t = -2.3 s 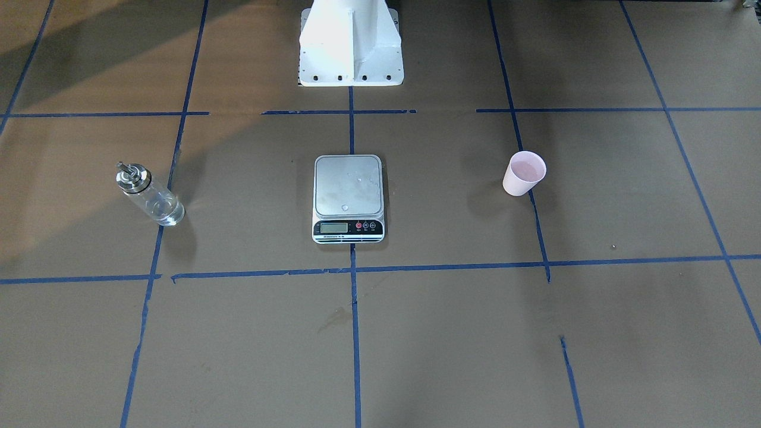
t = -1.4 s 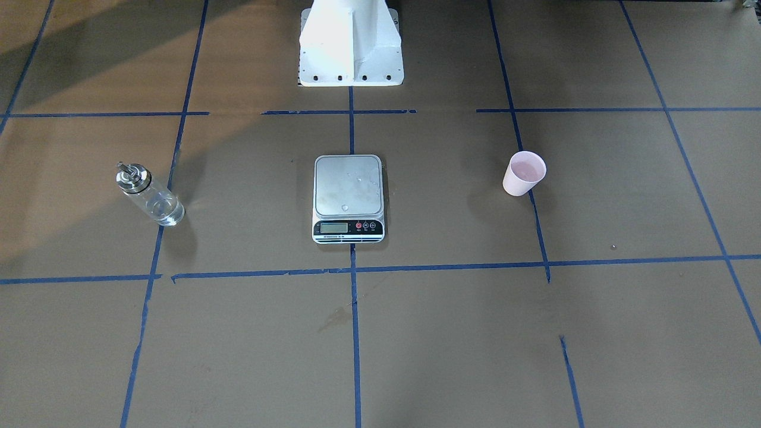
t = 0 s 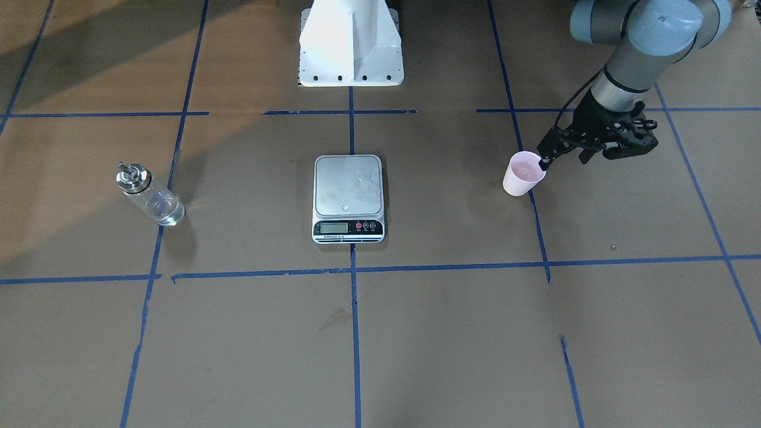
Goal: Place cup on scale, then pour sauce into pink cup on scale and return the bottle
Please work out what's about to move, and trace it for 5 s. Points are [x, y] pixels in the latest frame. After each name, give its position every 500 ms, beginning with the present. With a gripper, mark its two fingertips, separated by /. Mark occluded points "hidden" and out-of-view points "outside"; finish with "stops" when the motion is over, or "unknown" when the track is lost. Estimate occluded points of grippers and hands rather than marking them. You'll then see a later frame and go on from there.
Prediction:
pink cup: [523, 174] [523, 174] [523, 174] [524, 170] [524, 166] [481, 163] [422, 161] [383, 161] [369, 164] [354, 168] [345, 171]
robot's left gripper: [580, 162]/[543, 167] [569, 170]/[533, 175] [558, 166]/[523, 170] [546, 165]/[522, 168] [536, 165]/[535, 165] [522, 161]/[520, 162] [442, 155]/[441, 156] [387, 151]/[386, 151] [369, 156]/[368, 157] [361, 161]/[360, 162] [359, 163]/[357, 163]

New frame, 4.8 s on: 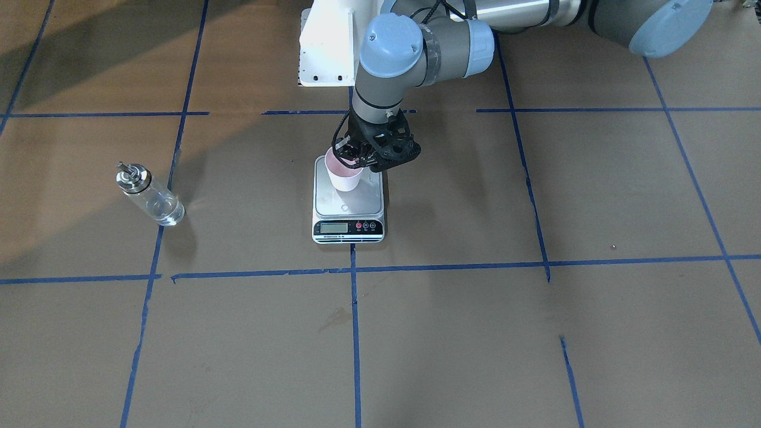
robot's left gripper: [359, 162]/[358, 162] [358, 167]/[357, 167] [365, 167]/[350, 171] [379, 143]/[337, 152] [433, 135]/[386, 143] [542, 145]/[491, 150] [661, 156]/[604, 158] [728, 161]/[664, 159] [737, 163]/[672, 159] [737, 170]/[673, 165] [737, 171]/[673, 167]
robot's right gripper: outside outside outside outside outside [20, 79]/outside [118, 114]/[73, 108] [162, 130]/[114, 125] [169, 167]/[121, 160] [173, 187]/[126, 180] [176, 195]/[129, 187]

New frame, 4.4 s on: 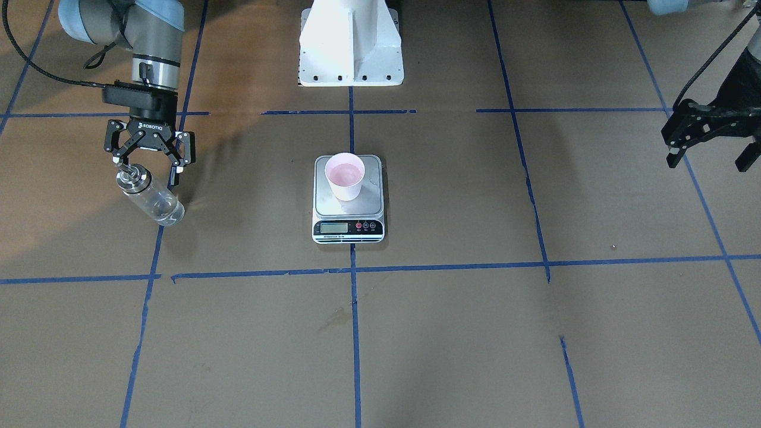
clear glass bottle with metal spout: [151, 196] [151, 196] [151, 196] [153, 195] [174, 185] [209, 168] [224, 157] [230, 153] [238, 153] [244, 153] [247, 154]
robot's left gripper: [737, 168]/[673, 164] [737, 171]/[673, 167] [737, 171]/[672, 167] [736, 171]/[672, 167] [738, 172]/[674, 167] outside/[727, 168] outside outside outside outside outside
robot's right gripper: [172, 184]/[125, 177] [177, 194]/[129, 186] [170, 200]/[123, 192] [165, 207]/[129, 200] [183, 194]/[147, 192] [226, 178]/[188, 179] [236, 167]/[210, 158] [238, 166]/[230, 152] [240, 166]/[242, 153] [240, 163]/[250, 150] [240, 162]/[252, 150]

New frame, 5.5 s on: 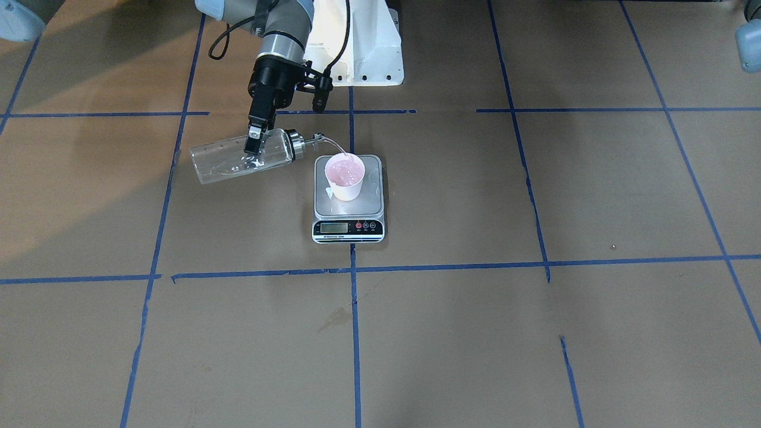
clear glass bottle with metal spout: [251, 155] [251, 150] [251, 145] [246, 144] [213, 169] [180, 194] [149, 202] [136, 204] [130, 205] [138, 202] [147, 199]
robot's right gripper: [251, 168]/[249, 154] [268, 174]/[256, 162] [276, 161]/[256, 151] [264, 152]/[231, 147] [228, 176]/[187, 175] [198, 203]/[160, 204] [163, 210]/[126, 210] [146, 212]/[111, 211] [149, 215]/[115, 213] [163, 210]/[129, 209] [173, 202]/[126, 201]

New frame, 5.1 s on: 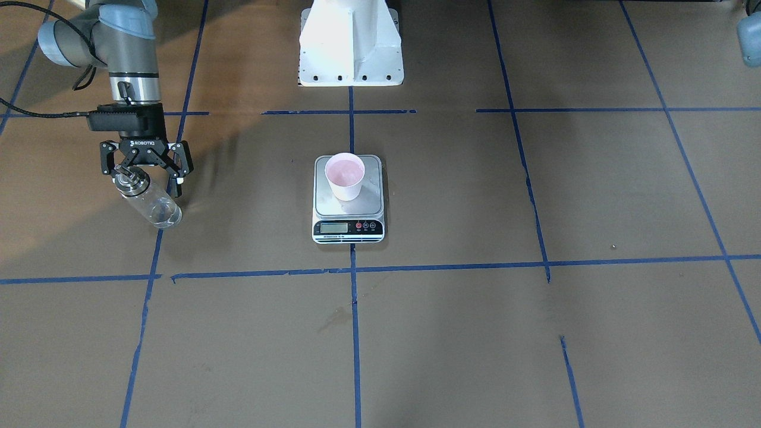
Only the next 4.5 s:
robot's right gripper: [175, 196]/[128, 197] [164, 170]/[118, 170] [129, 133]/[77, 133] [6, 132]/outside outside outside outside outside outside outside

